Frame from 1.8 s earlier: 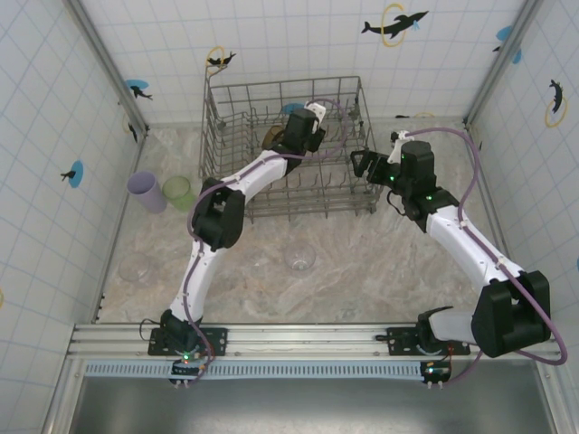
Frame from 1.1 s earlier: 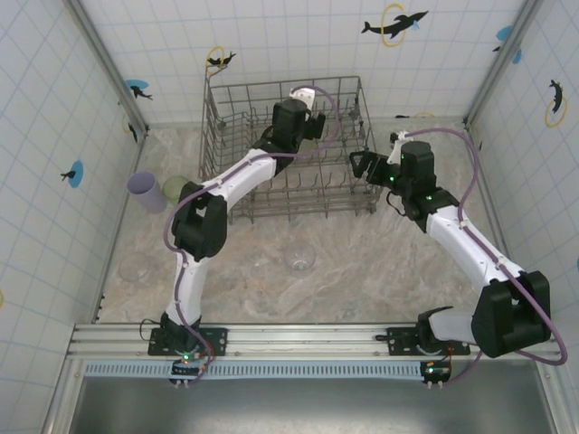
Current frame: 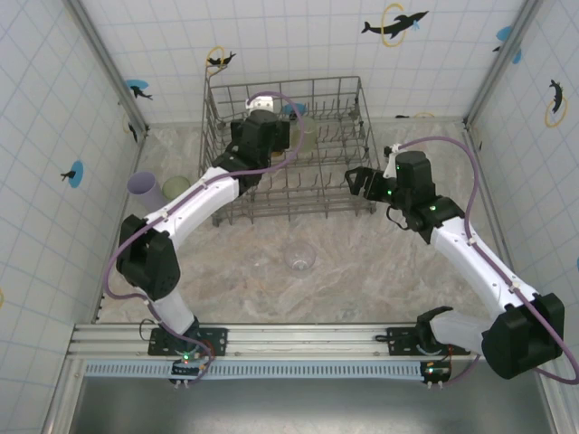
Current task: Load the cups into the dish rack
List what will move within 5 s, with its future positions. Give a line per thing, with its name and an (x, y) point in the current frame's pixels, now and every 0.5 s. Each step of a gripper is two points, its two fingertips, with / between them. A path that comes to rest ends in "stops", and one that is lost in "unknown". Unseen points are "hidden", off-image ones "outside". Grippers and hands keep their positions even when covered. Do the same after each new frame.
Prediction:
green translucent cup: (179, 193) (179, 193) hidden (179, 193) (179, 193) (179, 193) (179, 193) (179, 193) (181, 193) (179, 190) (177, 170)
robot's left gripper: (246, 121)/(280, 122) (217, 143)/(251, 136) (173, 151)/(205, 136) (140, 169)/(168, 148) (134, 184)/(160, 161) (143, 199)/(165, 175) (154, 207)/(171, 185) (163, 204)/(172, 192) (170, 202)/(170, 202) (169, 202)/(170, 201) (165, 188)/(165, 188)
robot's right gripper: (347, 174)/(375, 180) (347, 175)/(375, 180) (346, 176)/(374, 181) (345, 177)/(373, 182) (346, 183)/(374, 188) stops

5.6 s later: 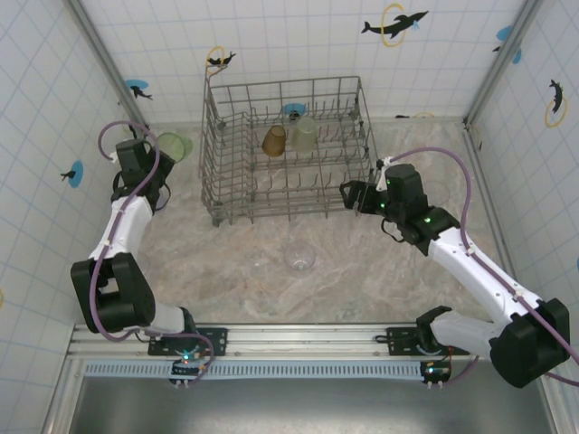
green translucent cup: (174, 147) (172, 132) (186, 122) (223, 116) (254, 120) (281, 126) (295, 132) (306, 132) (318, 133) (322, 135) (325, 135)
robot's left gripper: (163, 158)/(164, 158) (163, 143)/(164, 143) (175, 134)/(175, 133) (212, 126)/(212, 126) (245, 129)/(245, 128) (268, 132)/(268, 132) (279, 136)/(280, 136) (291, 135)/(291, 135) (307, 139)/(307, 139) (308, 140)/(308, 140) (304, 144)/(310, 140)
robot's right gripper: (342, 188)/(371, 192) (339, 190)/(368, 194) (335, 192)/(363, 198) (320, 184)/(345, 191) (316, 167)/(337, 177) (311, 146)/(328, 160) (317, 129)/(327, 150) (320, 121)/(325, 145) (328, 116)/(326, 144) (331, 118)/(328, 137) (332, 122)/(330, 141)

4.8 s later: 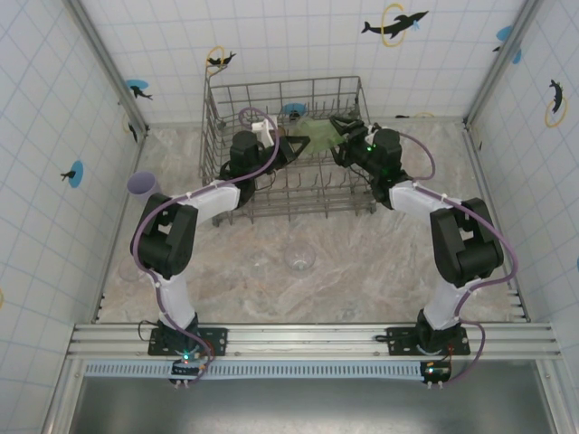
green translucent cup: (323, 136) (328, 133) (334, 123) (340, 120) (343, 121) (341, 121) (337, 123) hidden hidden hidden hidden
robot's left gripper: (307, 142)/(310, 140) (298, 140)/(309, 135) (276, 140)/(296, 135) (259, 150)/(282, 142) (248, 151)/(274, 144) stops
robot's right gripper: (331, 118)/(328, 137) (335, 119)/(336, 138) (342, 106)/(349, 123) (346, 92)/(362, 104) (344, 96)/(365, 104) (334, 99)/(355, 104) (331, 97)/(352, 100) (331, 105)/(352, 107) (331, 111)/(352, 113) (329, 114)/(349, 116) (325, 117)/(349, 119)

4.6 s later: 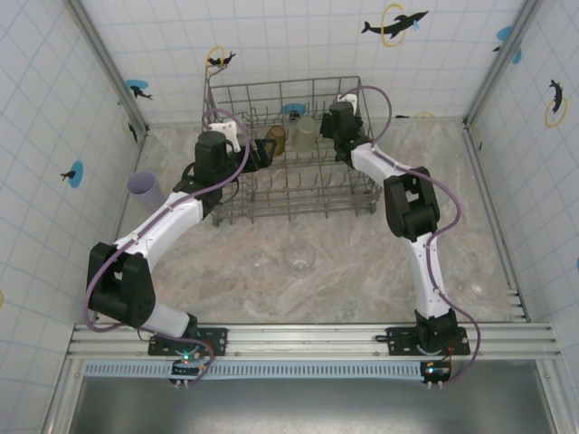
robot's left gripper: (250, 148)/(275, 142) (250, 148)/(275, 142) (245, 145)/(270, 139) (241, 153)/(266, 144) (243, 158)/(267, 148) (243, 158)/(267, 148) (247, 157)/(271, 148) (253, 161)/(276, 153) stops
robot's right gripper: (328, 116)/(349, 118) (324, 117)/(349, 120) (321, 95)/(350, 100) (332, 90)/(364, 96) (361, 117)/(395, 125) (401, 143)/(436, 157) (434, 189)/(465, 211) (461, 241)/(487, 270) (459, 258)/(481, 285) (465, 268)/(474, 280) (472, 268)/(472, 269)

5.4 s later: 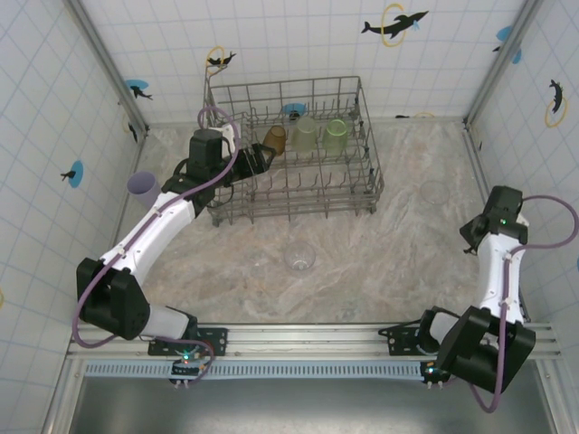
clear plastic cup: hidden hidden hidden (360, 124) (327, 128) (305, 128) (294, 121) (285, 126) (278, 120) (277, 123) (275, 126)
robot's left gripper: (250, 161)/(274, 152) (246, 160)/(271, 151) (245, 159)/(270, 150) (240, 161)/(266, 151) (243, 156)/(266, 144) (248, 150)/(264, 135) (259, 139)/(269, 120) (265, 130)/(268, 108) (265, 129)/(268, 108) (266, 126)/(267, 112) (267, 127)/(268, 112)
robot's right gripper: (480, 241)/(481, 242) (477, 182)/(478, 183) (418, 123)/(419, 123) (353, 112)/(354, 112) (315, 119)/(316, 119) (305, 121)/(305, 121) (297, 115)/(297, 115) (290, 118)/(290, 119) (282, 111)/(282, 111) (276, 115)/(276, 115) (275, 114)/(276, 119)

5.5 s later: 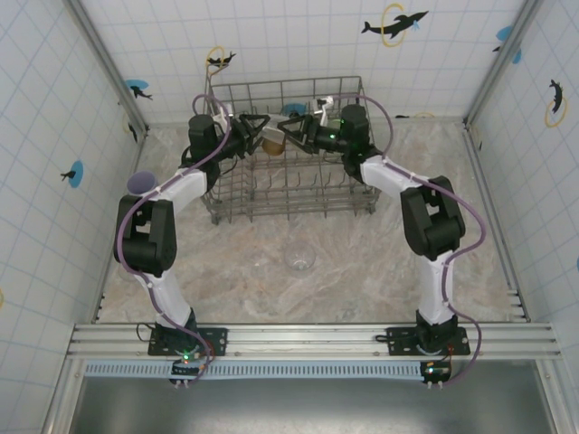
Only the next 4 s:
clear plastic cup: (274, 129) (270, 135) (261, 138) (256, 142) (254, 143) (254, 149) (255, 155) (258, 161) (259, 165)
robot's left gripper: (266, 132)/(269, 119) (259, 137)/(267, 125) (248, 140)/(260, 131) (243, 140)/(259, 134) (242, 139)/(259, 135) (249, 144)/(266, 142) (249, 148)/(267, 149) (249, 151)/(267, 152) (252, 154)/(270, 155)
robot's right gripper: (279, 124)/(285, 134) (299, 137)/(311, 147) (306, 149)/(322, 157) (300, 173)/(325, 176) (300, 176)/(327, 179) stops

